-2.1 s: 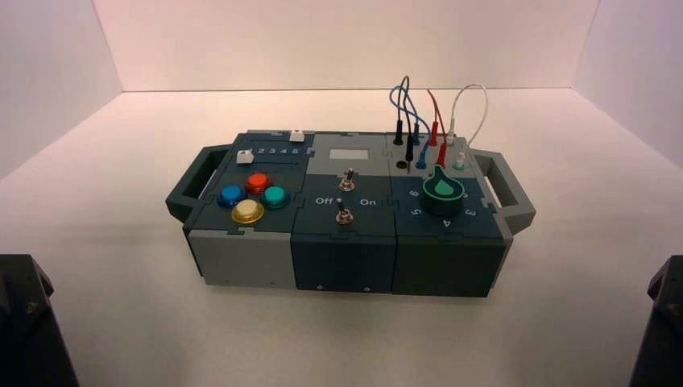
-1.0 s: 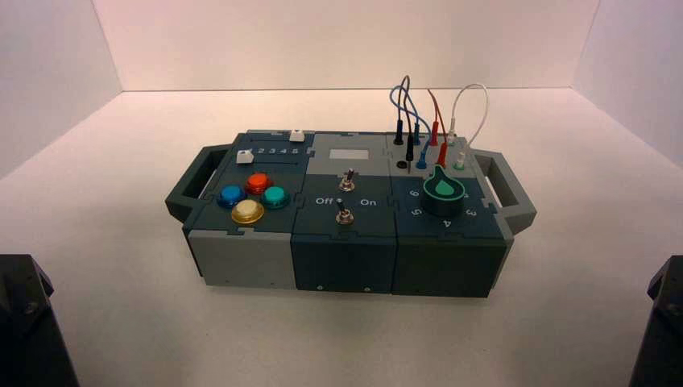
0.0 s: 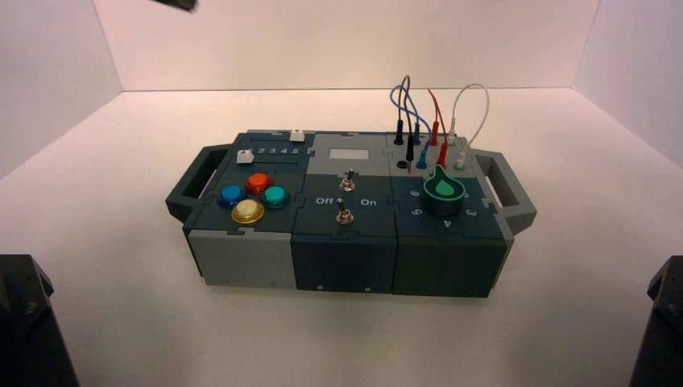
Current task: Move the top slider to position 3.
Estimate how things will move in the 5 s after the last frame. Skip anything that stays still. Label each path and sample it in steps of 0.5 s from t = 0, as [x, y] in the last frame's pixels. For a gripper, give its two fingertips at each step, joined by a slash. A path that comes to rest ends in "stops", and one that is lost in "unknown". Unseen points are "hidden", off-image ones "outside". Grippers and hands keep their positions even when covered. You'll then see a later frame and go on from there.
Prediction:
robot's left gripper: outside [232, 39]/[232, 39] [258, 58]/[258, 58] [282, 93]/[282, 93] [295, 114]/[295, 114] [312, 109]/[312, 109] [294, 109]/[294, 109] [304, 104]/[304, 104] [304, 119]/[304, 119] [309, 127]/[309, 127] [308, 128]/[308, 128]
robot's right gripper: outside [436, 4]/[436, 4] [411, 28]/[411, 28] [411, 39]/[412, 39] [411, 39]/[411, 39] [410, 39]/[410, 39] [410, 40]/[410, 40] [410, 39]/[410, 39] [414, 44]/[414, 44] stops

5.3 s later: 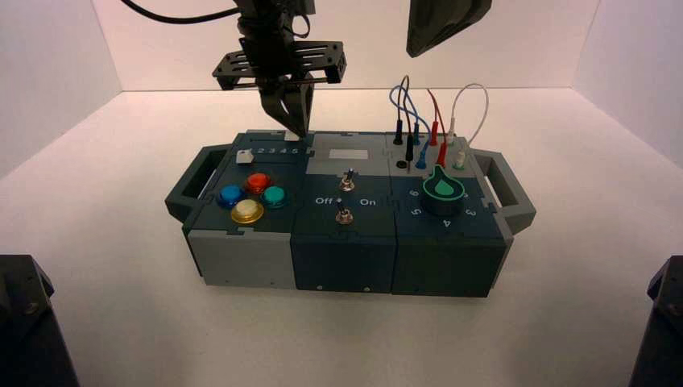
white slider knob: [291, 136] [284, 136] [277, 136] stops
robot's left gripper: [306, 128]/[306, 128] [299, 128]/[299, 128] [291, 123]/[291, 123] [286, 122]/[286, 122] [280, 114]/[280, 114] [270, 121]/[270, 121] [259, 115]/[259, 115] [262, 127]/[262, 127] [264, 128]/[264, 128] stops
robot's right gripper: [415, 46]/[415, 46] [414, 47]/[415, 47] [391, 72]/[392, 71] [380, 111]/[381, 111] [366, 118]/[367, 117] [356, 128]/[356, 127] [352, 129]/[352, 128] stops

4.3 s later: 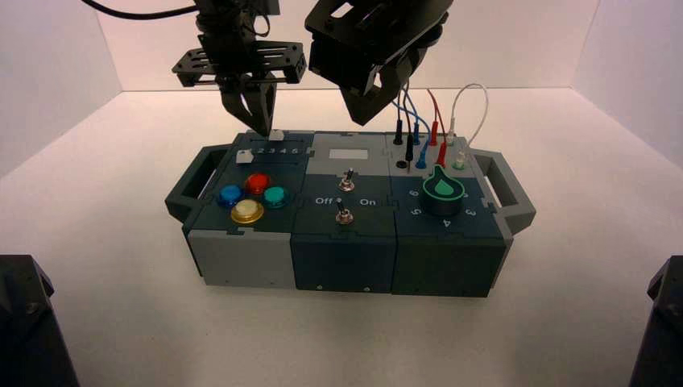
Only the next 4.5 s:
robot's left gripper: [266, 127]/[266, 127] [267, 126]/[267, 126] [269, 130]/[269, 130] [269, 105]/[269, 105] [287, 112]/[287, 112] [287, 128]/[287, 128] [285, 97]/[285, 97] [264, 106]/[264, 106] [264, 125]/[264, 125] [263, 124]/[263, 124]

